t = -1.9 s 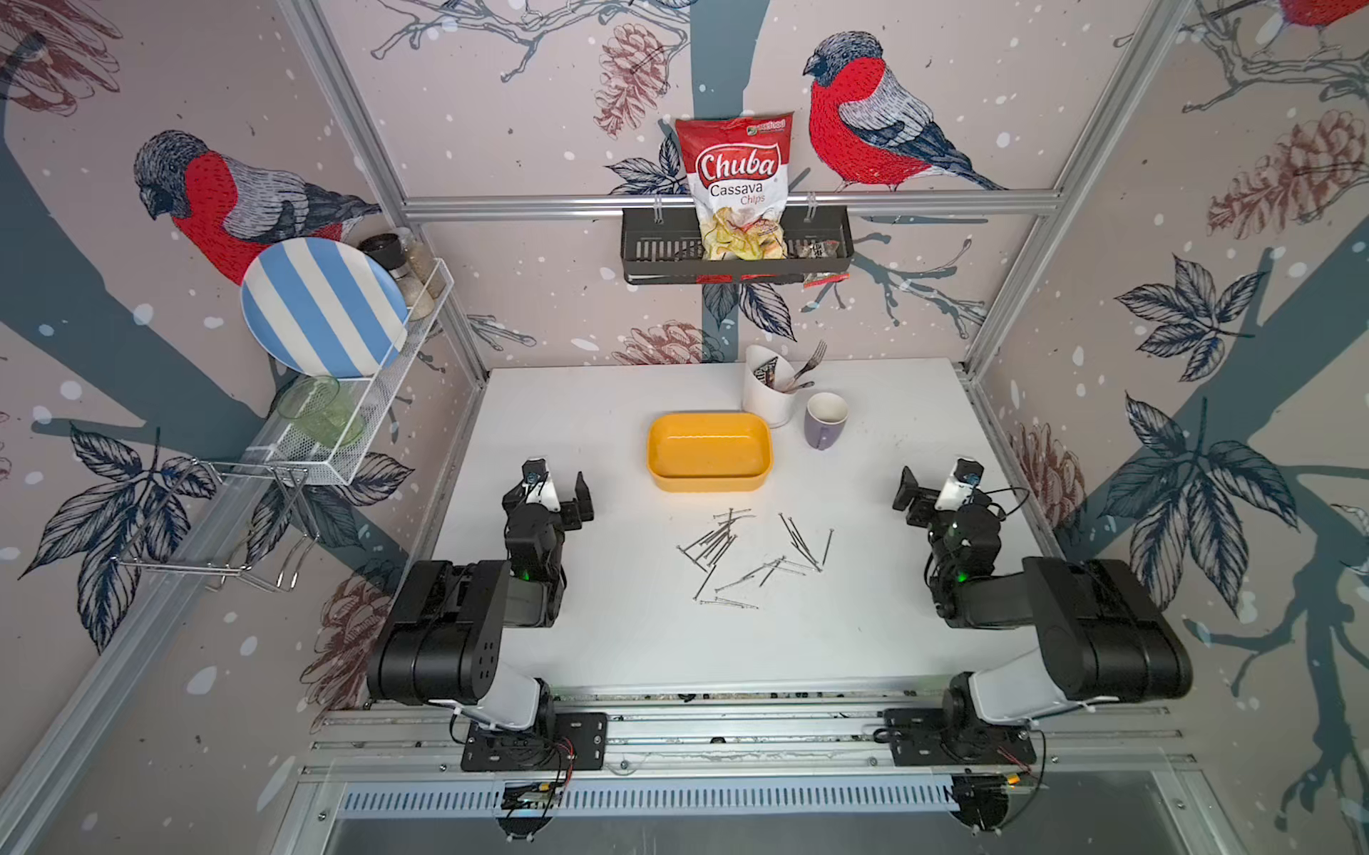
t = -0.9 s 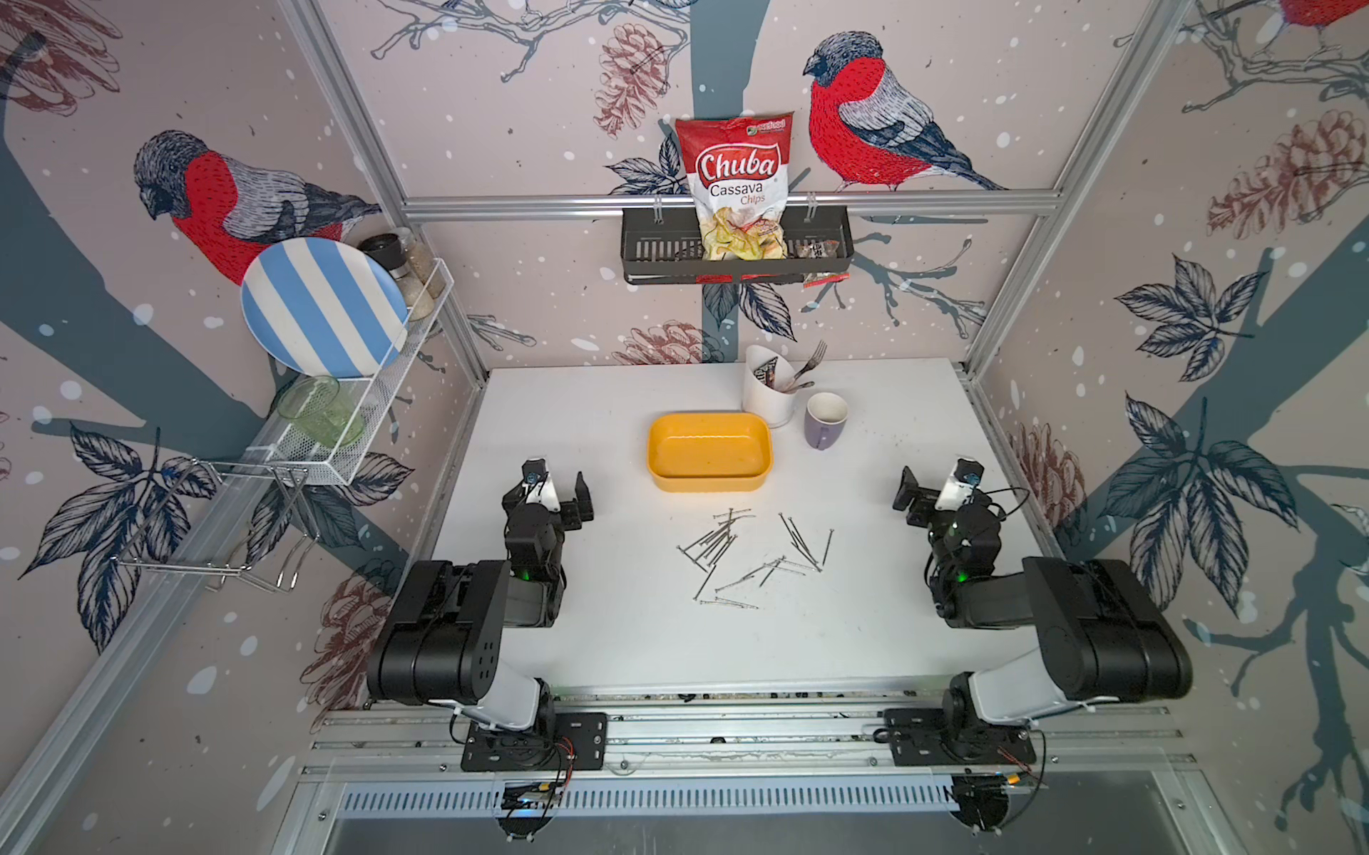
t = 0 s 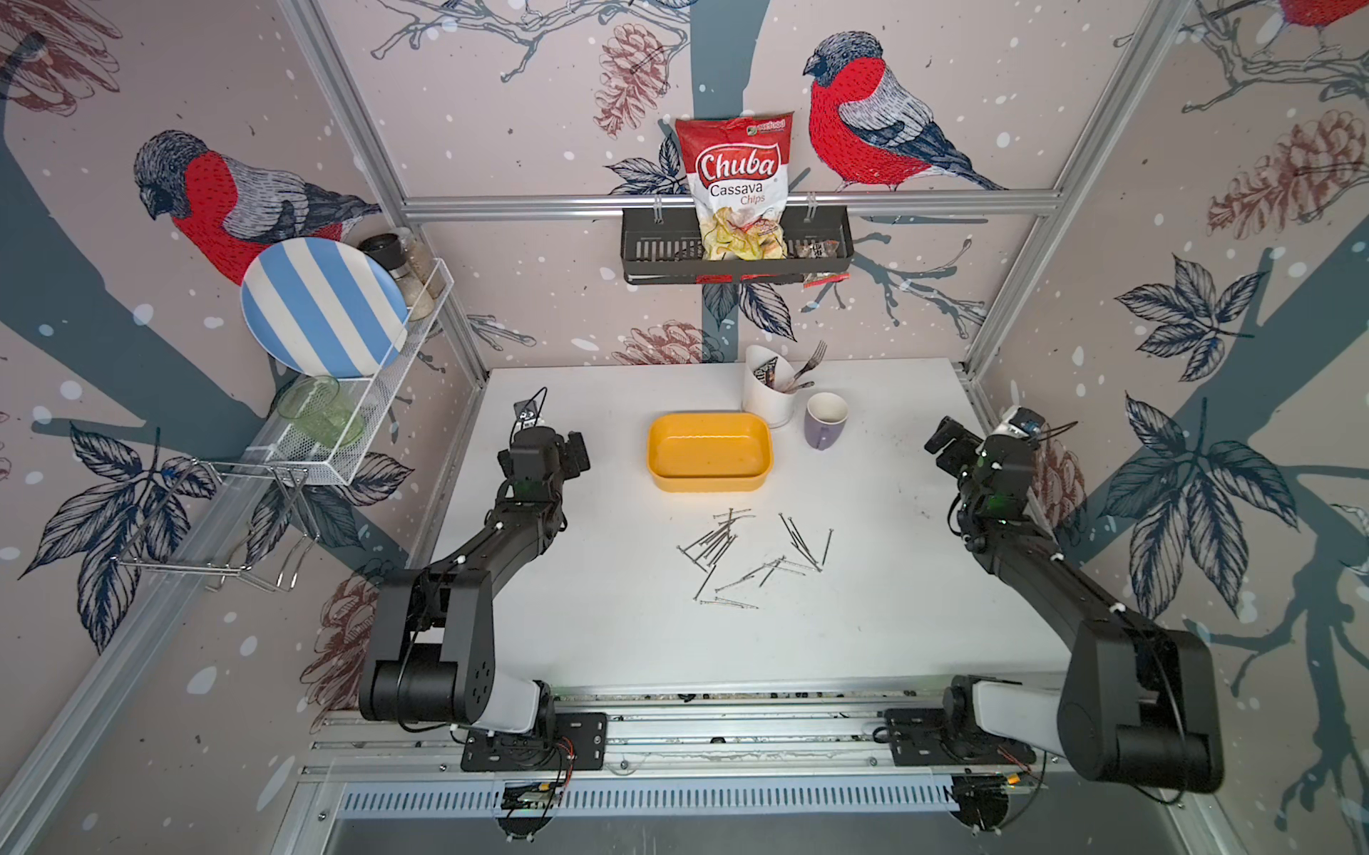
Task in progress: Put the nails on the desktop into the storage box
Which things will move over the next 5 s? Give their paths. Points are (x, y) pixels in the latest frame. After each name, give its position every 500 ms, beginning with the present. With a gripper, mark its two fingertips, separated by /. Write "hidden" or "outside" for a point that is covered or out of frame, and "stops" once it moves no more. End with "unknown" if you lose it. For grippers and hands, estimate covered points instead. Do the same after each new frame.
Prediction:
thin metal nail: (826, 547) (826, 547) (826, 547) (826, 547) (826, 547) (826, 547) (826, 547) (826, 547) (829, 537) (832, 526) (810, 507)
left gripper: (580, 434)/(539, 434) (627, 475)/(616, 440) (695, 558)/(704, 517) (702, 573)/(710, 534) (702, 574)/(710, 536) (702, 575)/(710, 537) (699, 575)/(708, 537) (697, 577)/(706, 539) (701, 577)/(709, 539) (704, 577)/(712, 539) (725, 566)/(747, 531)
right gripper: (926, 447)/(948, 417) (853, 481)/(866, 449) (828, 537)/(841, 509) (815, 545)/(834, 541) (815, 544)/(833, 543) (813, 541)/(832, 545) (813, 543)/(830, 547) (821, 547)/(828, 545) (824, 535)/(830, 533) (826, 524)/(832, 522) (804, 501)/(804, 494)

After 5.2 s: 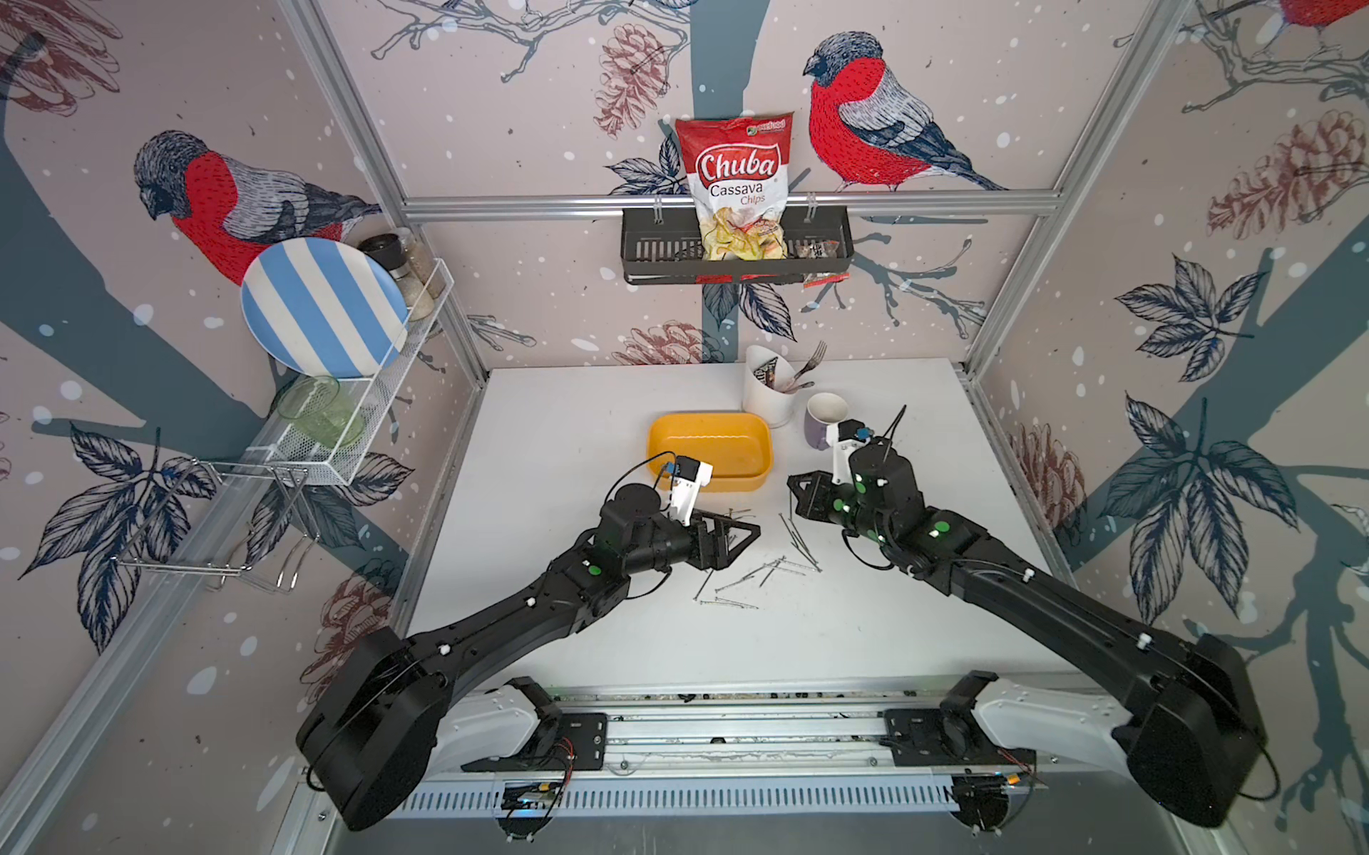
thin metal nail: (800, 500) (779, 502) (770, 507) (770, 509) (732, 487) (739, 464) (743, 461) (750, 462) stops
left gripper: (732, 562)/(759, 528) (751, 560)/(779, 530) (757, 545)/(781, 517) (768, 519)/(774, 511) (729, 494)/(736, 487) (737, 471)/(743, 464) (739, 469)/(746, 461) (740, 473)/(750, 462) (730, 487)/(744, 472) (712, 519)/(726, 499) (702, 543)/(714, 519)
right gripper: (794, 492)/(791, 483) (774, 489)/(774, 483) (766, 494)/(766, 487) (768, 498)/(766, 487) (806, 507)/(794, 470) (808, 533)/(795, 497) (807, 540)/(794, 505) (810, 540)/(801, 507) (808, 536)/(803, 507) (798, 534)/(794, 509) (791, 531)/(787, 508)

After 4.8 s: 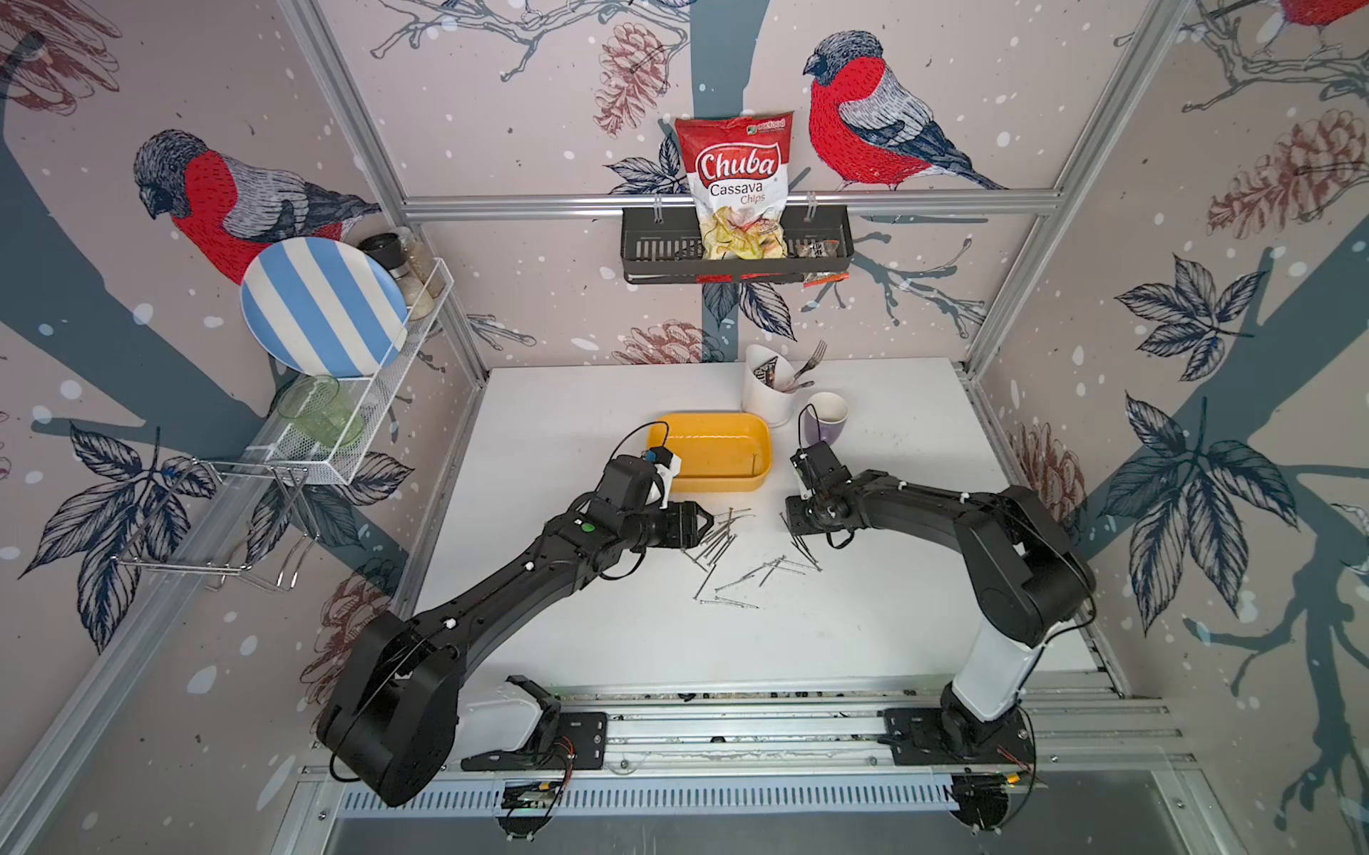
left gripper: (702, 543)/(714, 519) (702, 543)/(714, 519) (702, 545)/(712, 522) (702, 546)/(712, 522) (702, 547)/(712, 522) (702, 547)/(712, 523) (703, 544)/(714, 521) (705, 530)/(717, 507) (708, 516)/(720, 494) stops

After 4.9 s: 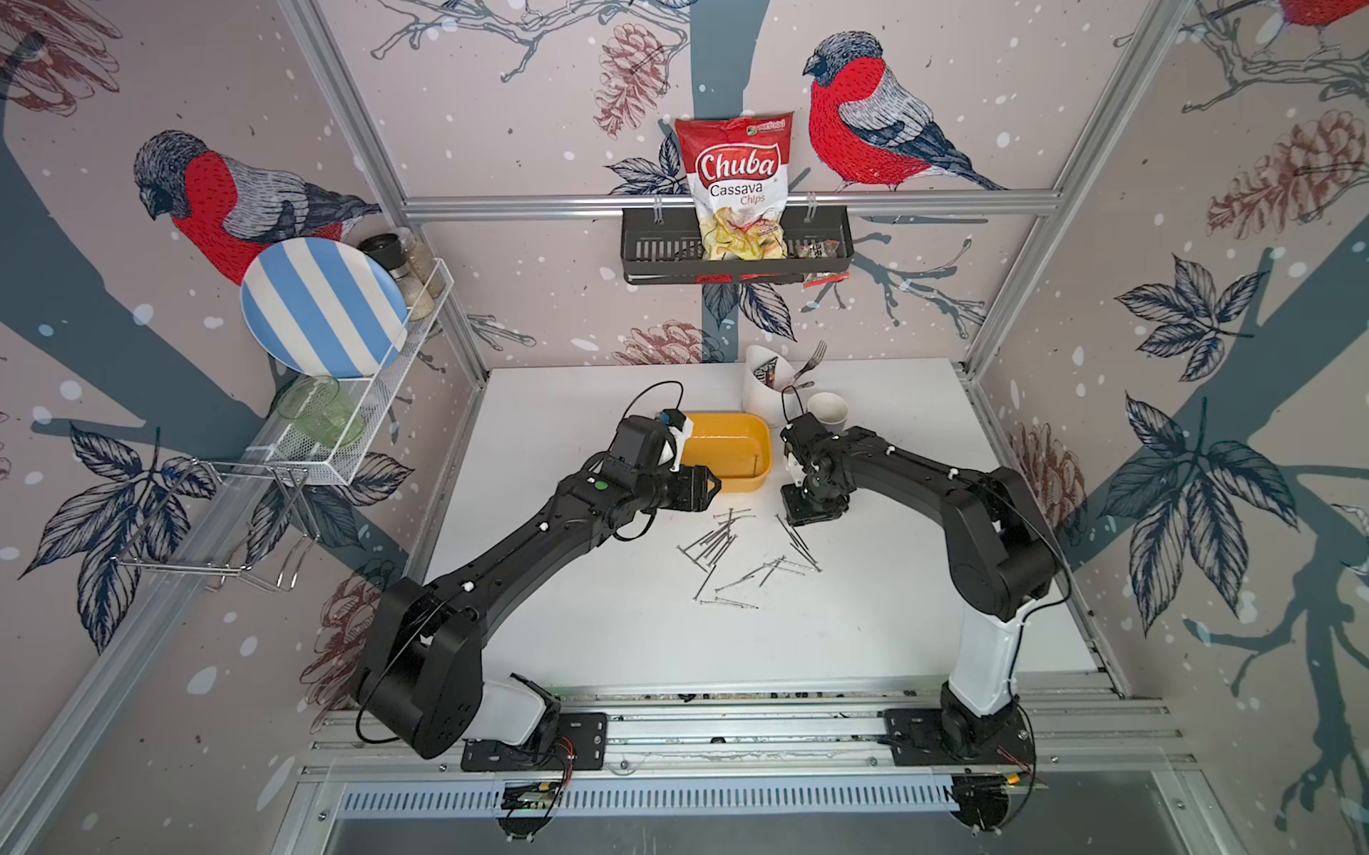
thin metal nail: (798, 534) (803, 536) (806, 537) (806, 537) (809, 535) (814, 532) (818, 529) stops
thin metal nail: (804, 547) (808, 546) (810, 545) (809, 543) (812, 543) (817, 543) (823, 543) (824, 543) (823, 541) (821, 539) (818, 522)

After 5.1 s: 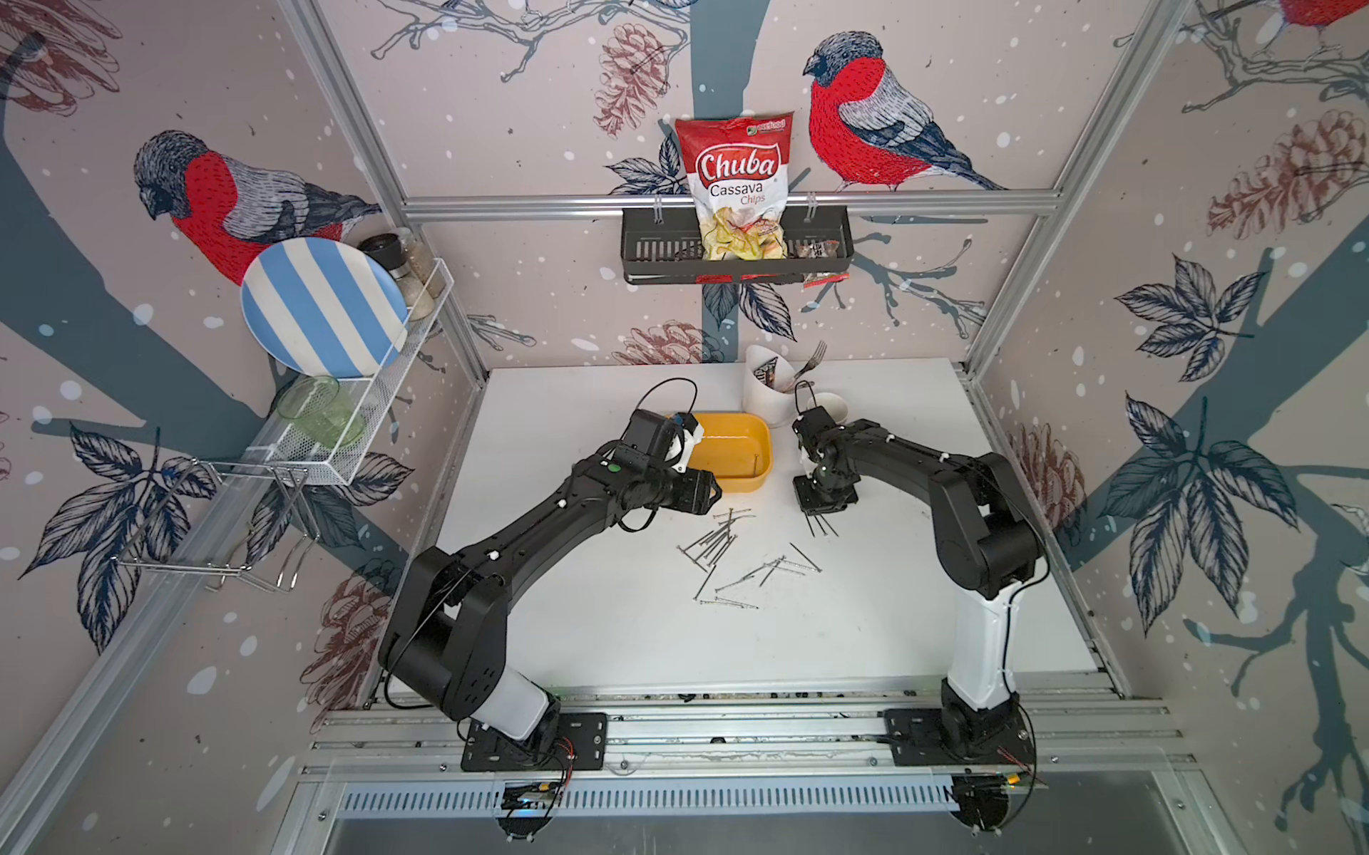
thin metal nail: (826, 519) (826, 519) (826, 519) (822, 518) (820, 516) (818, 496) (786, 454) (755, 442) (738, 458) stops
left gripper: (710, 511)/(723, 492) (710, 513)/(723, 493) (710, 513)/(723, 494) (710, 513)/(723, 494) (709, 515)/(721, 495) (703, 507)/(716, 488) (690, 495)/(703, 476) (676, 494)/(690, 473) (665, 500)/(680, 479) (670, 501)/(683, 481) (690, 498)/(705, 482)
right gripper: (806, 513)/(826, 511) (810, 506)/(829, 504) (814, 511)/(832, 509) (813, 515)/(829, 512) (813, 514)/(823, 511) (811, 494)/(820, 494) (779, 452)/(788, 453) (750, 439)/(758, 441) (733, 456)/(743, 456) (737, 460)/(752, 460) (777, 484)/(794, 484)

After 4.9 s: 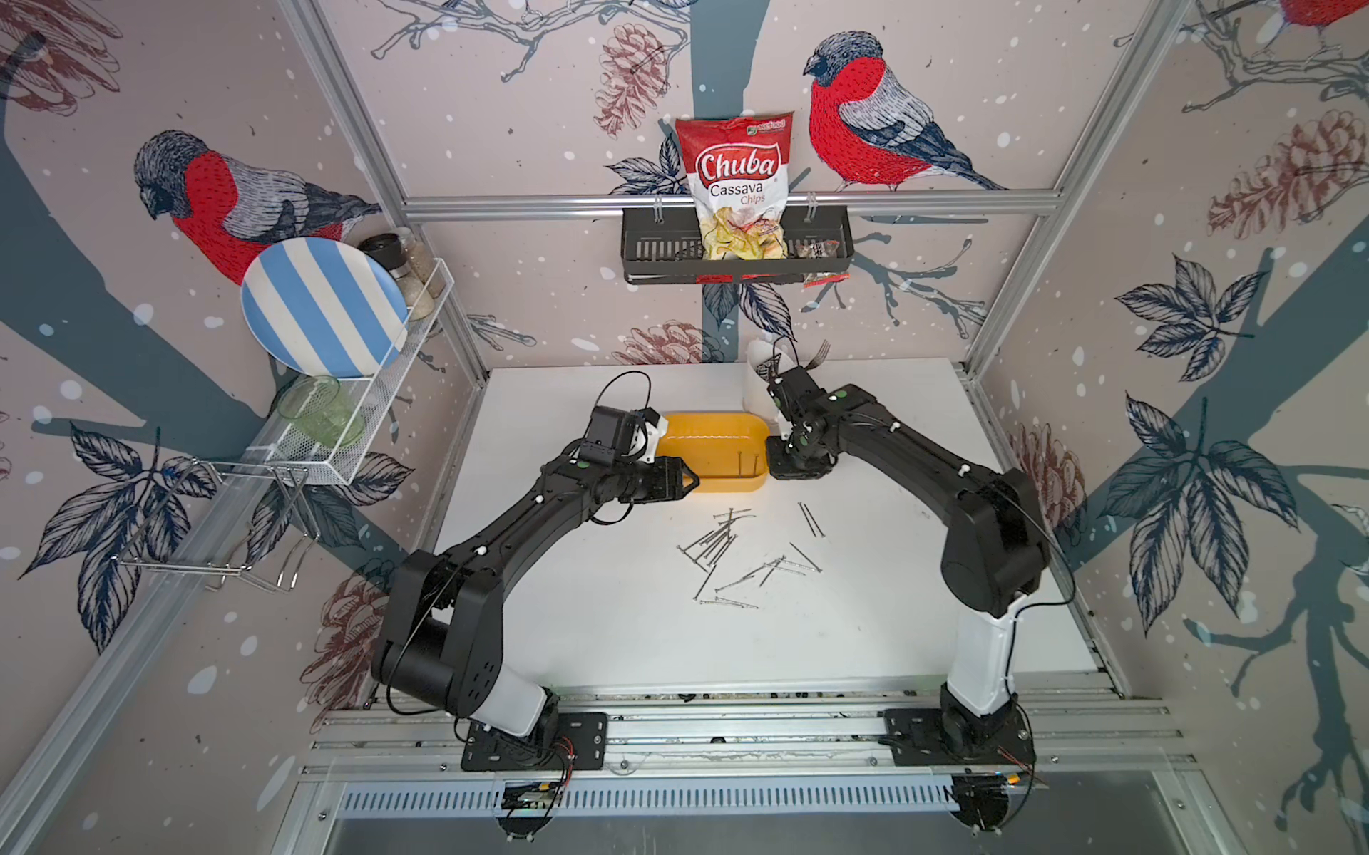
thin metal nail: (815, 519) (815, 519) (815, 519) (815, 519) (815, 508) (791, 476) (751, 456) (728, 451) (722, 446) stops
left gripper: (684, 496)/(699, 479) (727, 515)/(744, 500) (726, 517)/(743, 501) (726, 519)/(743, 502) (716, 508)/(733, 492) (706, 477)/(726, 461) (706, 459)/(728, 442) (711, 455)/(729, 439) (715, 447)/(726, 436) (717, 440)/(722, 433) (719, 435)/(724, 427)
right gripper: (772, 477)/(789, 477) (806, 532)/(824, 532) (807, 530)/(822, 530) (808, 529)/(820, 527) (809, 515)/(818, 513) (785, 480)/(791, 476) (748, 458)/(751, 452) (726, 453)/(728, 448) (718, 452)/(722, 445) (715, 454)/(721, 443) (755, 444)/(751, 426)

